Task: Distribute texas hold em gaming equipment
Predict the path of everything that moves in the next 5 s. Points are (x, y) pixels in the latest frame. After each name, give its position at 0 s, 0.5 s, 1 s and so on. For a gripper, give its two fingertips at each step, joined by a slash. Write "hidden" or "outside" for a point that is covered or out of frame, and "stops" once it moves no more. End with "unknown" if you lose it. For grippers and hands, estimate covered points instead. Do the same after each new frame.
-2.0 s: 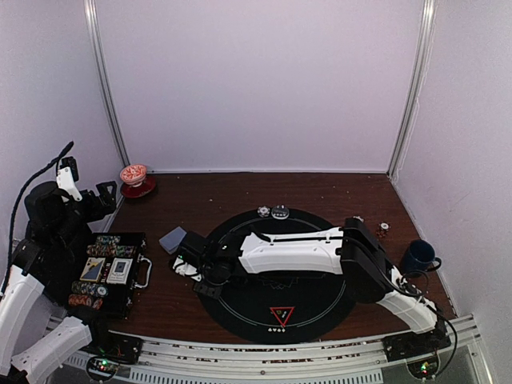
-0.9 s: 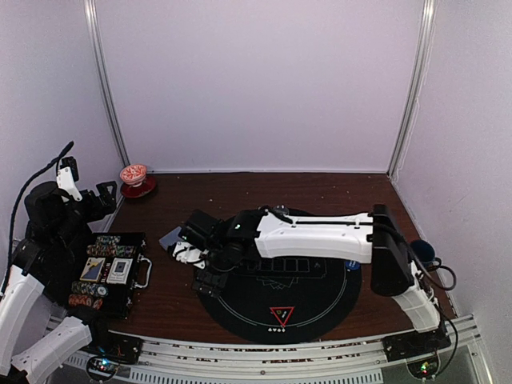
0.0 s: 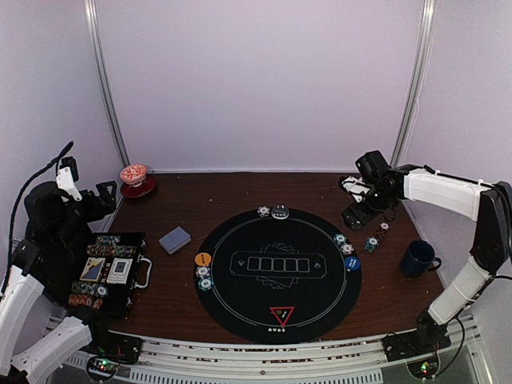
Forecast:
green poker chips: (372, 243) (372, 243) (372, 243) (372, 243) (372, 243) (371, 243) (366, 233) (317, 198) (251, 211) (243, 210) (245, 212)
right gripper: (352, 230)/(343, 216) (366, 243)/(358, 231) (369, 246)/(362, 235) (371, 248)/(363, 237) (371, 248)/(365, 239) (371, 247)/(366, 239) (366, 237)/(361, 230) (318, 202)/(314, 194) (250, 214)/(249, 207) (241, 213)/(241, 206) (243, 215)/(243, 208)

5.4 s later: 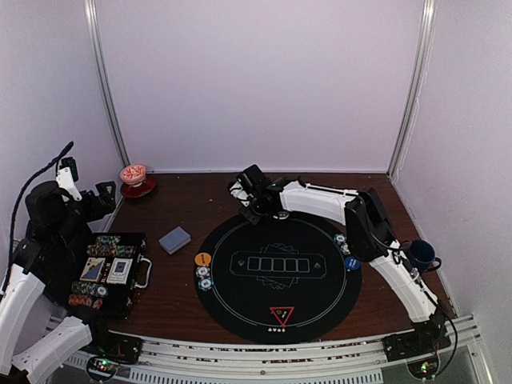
right gripper: (245, 218)/(246, 210) (247, 219)/(248, 211) (247, 219)/(248, 211) (245, 219)/(248, 208) (244, 217)/(247, 205) (256, 225)/(255, 212) (257, 228)/(255, 215) (255, 226)/(254, 213) (255, 225)/(254, 212) (294, 213)/(289, 200) (353, 213)/(346, 199)

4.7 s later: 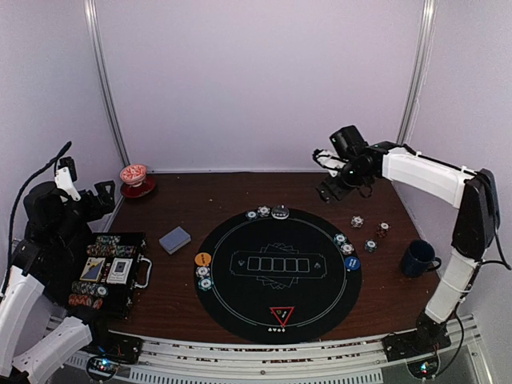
red and black poker chips: (384, 227) (384, 227) (384, 227) (384, 227) (384, 227) (384, 227) (384, 227) (385, 220) (352, 206) (337, 213) (331, 228)
right gripper: (326, 202)/(318, 190) (376, 223)/(371, 208) (378, 226)/(372, 210) (381, 230)/(376, 214) (382, 234)/(377, 218) (383, 234)/(379, 222) (384, 232)/(380, 224) (385, 224)/(381, 216) (353, 210)/(349, 202) (337, 217)/(333, 209) (332, 232)/(328, 224)

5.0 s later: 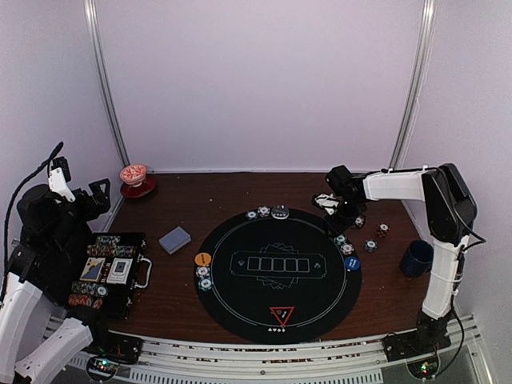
right gripper: (331, 234)/(327, 226) (332, 234)/(328, 226) (332, 234)/(328, 226) (333, 234)/(328, 226) (334, 235)/(327, 225) (334, 234)/(326, 222) (363, 204)/(357, 192) (382, 221)/(377, 206) (382, 234)/(376, 219) stops

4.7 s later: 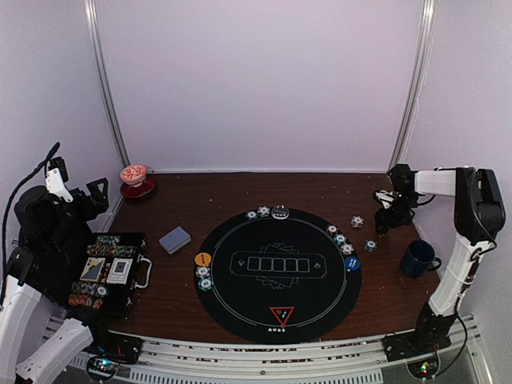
red and black poker chips: (383, 229) (383, 229) (383, 228) (383, 221) (339, 204) (269, 243) (233, 278) (225, 299) (212, 301) (208, 298) (208, 297)
right gripper: (382, 235)/(376, 220) (382, 234)/(378, 224) (382, 233)/(379, 224) (384, 225)/(380, 217) (340, 208)/(336, 200) (268, 247)/(267, 239) (231, 282)/(232, 273) (223, 302)/(225, 294) (209, 305)/(212, 297) (205, 303)/(208, 293) (203, 302)/(208, 292)

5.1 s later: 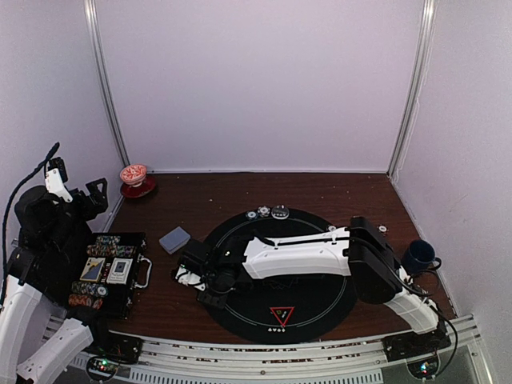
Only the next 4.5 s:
right gripper: (203, 302)/(208, 292) (203, 302)/(208, 291) (202, 302)/(207, 290) (202, 302)/(207, 290) (202, 303)/(207, 290) (202, 304)/(207, 291) (203, 304)/(208, 292) (205, 294)/(210, 280) (277, 241)/(273, 226) (353, 212)/(346, 196)

